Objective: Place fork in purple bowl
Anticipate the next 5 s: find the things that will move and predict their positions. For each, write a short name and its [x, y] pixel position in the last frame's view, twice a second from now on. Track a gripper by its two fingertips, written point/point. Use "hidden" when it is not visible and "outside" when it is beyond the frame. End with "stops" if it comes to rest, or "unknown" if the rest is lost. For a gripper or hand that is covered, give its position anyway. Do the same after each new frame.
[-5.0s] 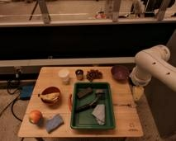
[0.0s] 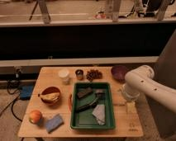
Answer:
robot's right gripper: [127, 112]/[118, 93] [127, 114]/[118, 95] [126, 115]/[117, 97] [127, 116]/[117, 98] [128, 115]/[121, 97] [127, 115]/[121, 97] [125, 115]/[120, 97] [123, 111]/[121, 102] [124, 107]/[124, 106] [124, 107]/[123, 106] [124, 104]/[124, 103]

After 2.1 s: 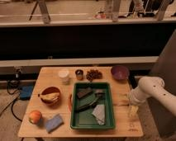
metal fork: [124, 105] [124, 105] [124, 105] [124, 105] [124, 104] [124, 104] [124, 103] [124, 101] [124, 98] [124, 96] [124, 93]
robot's right gripper: [128, 115]/[121, 97] [126, 115]/[121, 97] [124, 115]/[120, 98] [123, 110]/[122, 103] [124, 107]/[124, 106] [124, 107]/[123, 106] [124, 102]/[124, 101] [124, 97]/[123, 96] [123, 91]/[123, 90] [122, 87]/[122, 86] [121, 86]/[120, 85]

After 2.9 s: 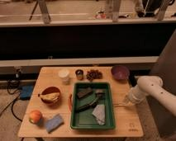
metal fork: [124, 104] [124, 101] [124, 99] [124, 96] [124, 94] [124, 91] [124, 88] [124, 86] [124, 83] [125, 81] [128, 78]
robot's right gripper: [124, 104]/[124, 103] [124, 99]/[124, 98] [124, 93]/[123, 92] [123, 88]/[123, 87] [121, 87]/[121, 86] [123, 83]/[122, 82] [119, 83]/[119, 82] [119, 83]/[118, 82] [118, 82]/[118, 81] [125, 81]/[125, 80] [129, 77]/[129, 76]

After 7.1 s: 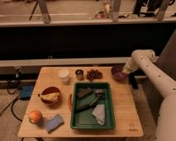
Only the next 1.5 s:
metal fork: [123, 72] [122, 74] [121, 75] [121, 76]
robot's right gripper: [123, 72]/[123, 71] [122, 73]/[122, 72] [120, 77]/[122, 69] [120, 80]/[123, 66]

